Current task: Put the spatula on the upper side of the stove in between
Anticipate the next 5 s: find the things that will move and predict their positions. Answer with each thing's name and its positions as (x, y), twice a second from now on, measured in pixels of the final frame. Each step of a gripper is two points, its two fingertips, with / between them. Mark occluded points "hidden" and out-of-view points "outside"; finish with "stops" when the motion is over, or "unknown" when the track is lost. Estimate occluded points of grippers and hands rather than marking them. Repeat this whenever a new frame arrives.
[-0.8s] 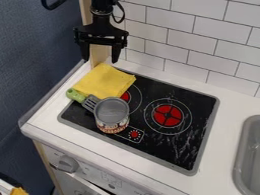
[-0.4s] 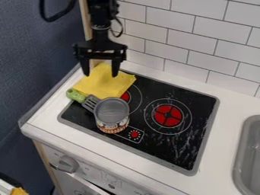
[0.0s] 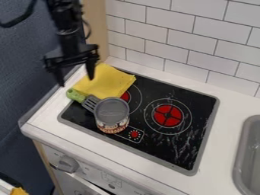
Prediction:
green-handled grey spatula: (84, 101) (84, 101) (82, 102) (77, 104) (72, 107) (75, 106) (115, 94) (147, 85) (149, 90) (148, 93) (147, 94)
black robot gripper: (62, 86)/(91, 79) (59, 100)/(85, 88) (57, 109)/(79, 95) (56, 109)/(75, 97) (54, 110)/(70, 100) (62, 107)/(76, 100) (104, 92)/(119, 89) (139, 82)/(155, 83) (142, 86)/(157, 88) (140, 88)/(157, 91) (132, 85)/(157, 90)

